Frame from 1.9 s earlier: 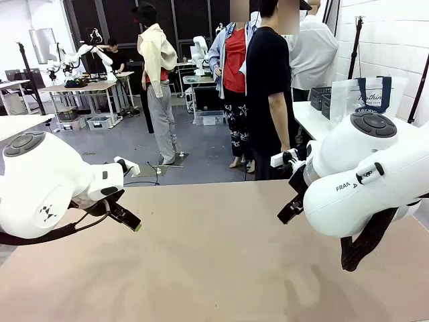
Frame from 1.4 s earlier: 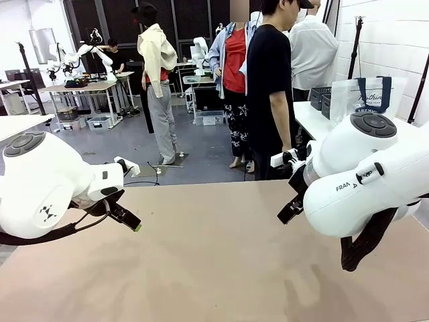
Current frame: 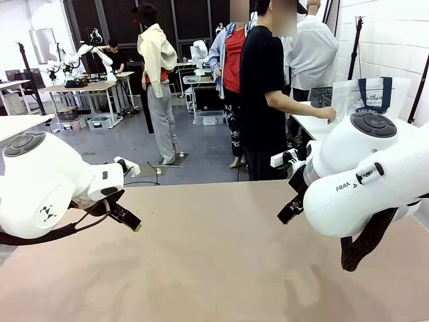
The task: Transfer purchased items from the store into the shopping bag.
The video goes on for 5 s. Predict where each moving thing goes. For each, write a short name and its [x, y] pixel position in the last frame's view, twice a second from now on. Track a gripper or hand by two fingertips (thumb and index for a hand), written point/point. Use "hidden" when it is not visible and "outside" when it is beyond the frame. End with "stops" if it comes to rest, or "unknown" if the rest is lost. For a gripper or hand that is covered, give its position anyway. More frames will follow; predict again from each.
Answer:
translucent shopping bag with navy handles: [369, 107] [362, 103] [331, 103] [290, 122] [255, 150] [231, 172] [226, 182] [221, 192] [219, 196] stops
hand on the left: [334, 113]/[334, 119] [326, 109]/[328, 115] [297, 106]/[301, 111] [265, 114]/[268, 116] [240, 129]/[241, 135] [220, 152]/[219, 161] [211, 155]/[209, 165] [203, 158]/[199, 168] [200, 161]/[196, 171] [203, 164]/[199, 174] [205, 167]/[201, 177]
hand on the right: outside outside [301, 123]/[302, 133] [297, 130]/[301, 141] [266, 145]/[265, 156] [259, 176]/[259, 191] [255, 172]/[258, 187] [250, 167]/[256, 183] [256, 167]/[262, 181] [269, 170]/[274, 180] [281, 172]/[286, 179]

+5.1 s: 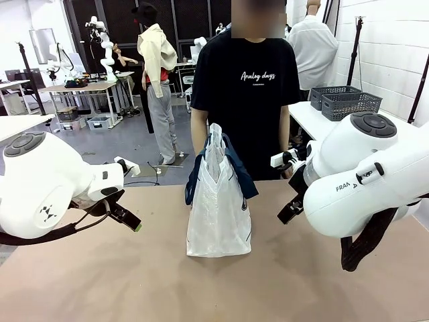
dark grey plastic basket: [351, 107] [351, 107] [351, 107] [351, 107] [351, 107] [350, 107] [344, 107] [339, 107] [338, 109] [337, 111] [337, 113]
hand on the left: [205, 168]/[202, 177] [231, 170]/[228, 178] [258, 172]/[254, 179] [284, 169]/[280, 177] [301, 147]/[297, 157] [309, 127]/[304, 138] [318, 117]/[316, 128] [327, 108]/[327, 118] [323, 109]/[324, 118] [319, 111]/[321, 119] [314, 112]/[318, 119]
hand on the right: [284, 172]/[288, 179] outside outside outside outside [323, 95]/[323, 110] [319, 95]/[322, 105] [316, 95]/[320, 101] [312, 97]/[317, 102] [309, 98]/[313, 104] [305, 99]/[309, 105]
robot's left gripper: [138, 229]/[117, 216] [139, 229]/[118, 216] [154, 191]/[130, 186] [183, 143]/[157, 145] [185, 148]/[159, 151] [201, 141]/[172, 149] [211, 148]/[182, 157] [213, 156]/[185, 164] [214, 169]/[185, 178] [212, 169]/[189, 177] [201, 172]/[191, 176]
robot's right gripper: [304, 205]/[282, 221] [302, 204]/[280, 220] [294, 169]/[269, 182] [274, 127]/[246, 135] [271, 131]/[243, 138] [263, 138]/[233, 141] [252, 135]/[222, 136] [247, 149]/[218, 149] [248, 157]/[219, 157] [245, 159]/[221, 159] [239, 163]/[231, 163]

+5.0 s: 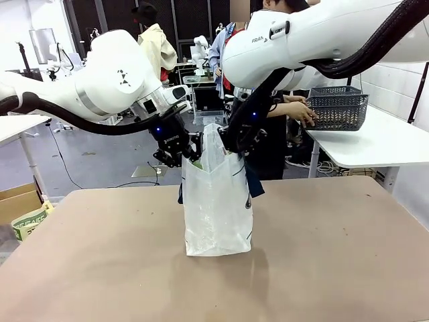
translucent shopping bag with navy handles: [218, 195] [213, 190] [208, 190] stops
dark grey plastic basket: [337, 113] [326, 131] [316, 146] [318, 161] [324, 179] [332, 199] [334, 209] stops
brown spiral notebook: [334, 117] [322, 135] [311, 149] [312, 163] [316, 179] [322, 197] [324, 205] [321, 205] [318, 205] [312, 200] [290, 174]
yellow tape measure: hidden hidden hidden hidden [338, 204] [350, 229] [353, 239] stops
hand on the left: [314, 112]/[318, 119] [294, 123]/[295, 132] [279, 133]/[280, 144] [281, 143]/[279, 157] [284, 155]/[280, 171] [285, 168]/[282, 188] [286, 170]/[283, 191] [288, 161]/[286, 179] [291, 151]/[289, 166] [291, 145]/[289, 158] [283, 154]/[279, 166]
hand on the right: [305, 99]/[309, 105] [298, 110]/[303, 118] [294, 121]/[300, 130] [300, 131]/[308, 141] [306, 142]/[315, 155] [308, 156]/[318, 169] [312, 162]/[319, 175] [315, 173]/[327, 186] [319, 185]/[334, 196] [316, 188]/[332, 197] [290, 155]/[296, 161]
robot's left gripper: [201, 172]/[191, 176] [170, 178]/[170, 178] [154, 180]/[153, 180] [159, 175]/[159, 174] stops
robot's right gripper: [239, 163]/[231, 163] [259, 161]/[259, 161] [266, 159]/[265, 159] [263, 167]/[263, 167] [258, 166]/[257, 166] stops

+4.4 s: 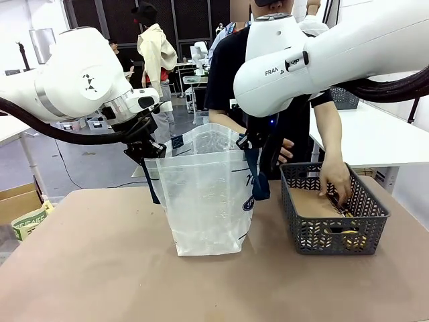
brown spiral notebook: [316, 205] [294, 179] [288, 160] [287, 149] [287, 143] [263, 122] [233, 97] [204, 120] [205, 170] [204, 204] [204, 213]
black stapler: hidden [313, 215] [313, 215] [314, 215] [317, 211] hidden hidden hidden hidden [239, 87] [217, 119]
small red and white stationery item: hidden [334, 213] [334, 213] [334, 213] [333, 212] hidden hidden hidden hidden [238, 102] [224, 127]
black and red pen: hidden [325, 204] [325, 204] hidden [313, 206] stops
hand on the left: [293, 144]/[292, 156] [285, 152]/[281, 164] [284, 153]/[283, 163] [280, 143]/[281, 153] [277, 137]/[279, 147] [253, 116]/[251, 128] [223, 92]/[216, 106] [188, 112]/[169, 127] [197, 154]/[178, 170] [197, 125]/[181, 137] [184, 97]/[174, 106]
hand on the right: [322, 195]/[340, 205] [295, 162]/[303, 168] [313, 180]/[325, 187] [310, 209]/[340, 214] [309, 206]/[340, 216] [305, 175]/[327, 187] [300, 138]/[312, 151] outside outside [236, 91]/[240, 104] [210, 118]/[221, 130]

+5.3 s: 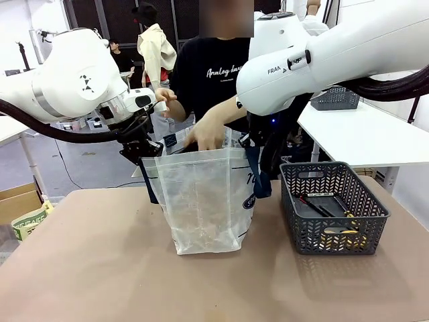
black stapler: [194, 150] [200, 235] stops
small red and white stationery item: [209, 153] [220, 227] stops
black-handled scissors: hidden hidden hidden hidden hidden [308, 215] [302, 176] [239, 102] [203, 132] [192, 171] [200, 227]
yellow utility knife: [346, 212] [346, 212] [346, 212] [346, 212] [341, 213] [339, 201] [342, 168] hidden [217, 144] [216, 161] [228, 235]
bundle of yellow pencils: hidden hidden hidden hidden hidden hidden [298, 141] hidden [206, 125] [204, 139] [209, 221]
hand on the left: [176, 98]/[168, 104] [192, 117]/[191, 125] [243, 124]/[245, 134] [292, 170]/[287, 183] [312, 205]/[303, 218] [314, 207]/[304, 219] [307, 168]/[299, 179] [241, 100]/[234, 112] [208, 120]/[197, 133] [201, 148]/[189, 161] [204, 98]/[201, 117]
hand on the right: [185, 146]/[202, 156] [192, 133]/[199, 144] [278, 167]/[293, 175] [321, 202]/[342, 204] [328, 215]/[346, 217] [331, 202]/[345, 207] [333, 172]/[342, 175] outside [211, 140]/[222, 149] [208, 148]/[219, 156] [234, 74]/[229, 87]

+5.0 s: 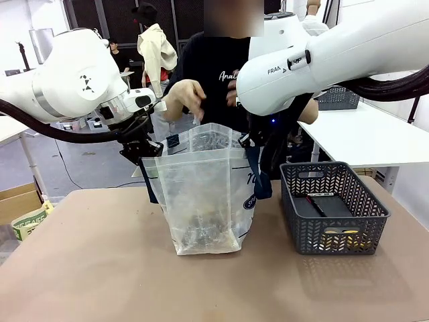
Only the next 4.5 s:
black and red pen: [316, 207] [316, 207] [318, 206] [320, 200] hidden [326, 168] [334, 157] [323, 143] [284, 123] [244, 104]
white marker pen: [319, 195] [319, 195] [319, 195] [319, 195] hidden [331, 159] [334, 153] [322, 142] [286, 125] [250, 108]
yellow tape measure: [353, 239] [353, 239] [353, 239] [353, 239] [353, 239] [353, 237] [350, 234] [328, 209] [276, 152] [223, 94]
hand on the left: [204, 98]/[201, 117] [255, 119]/[255, 131] [306, 169]/[301, 183] [328, 210]/[331, 222] [342, 224]/[353, 232] [343, 227]/[353, 233] [342, 226]/[346, 234] [323, 204]/[322, 213] [277, 149]/[271, 156] [231, 94]/[220, 100]
hand on the right: [234, 74]/[229, 87] [300, 195]/[322, 203] [311, 198]/[326, 204] [318, 195]/[327, 198] [320, 179]/[331, 185] [326, 157]/[333, 166] [331, 151]/[334, 160] [319, 139]/[320, 149] [284, 120]/[283, 129] [249, 101]/[247, 110]

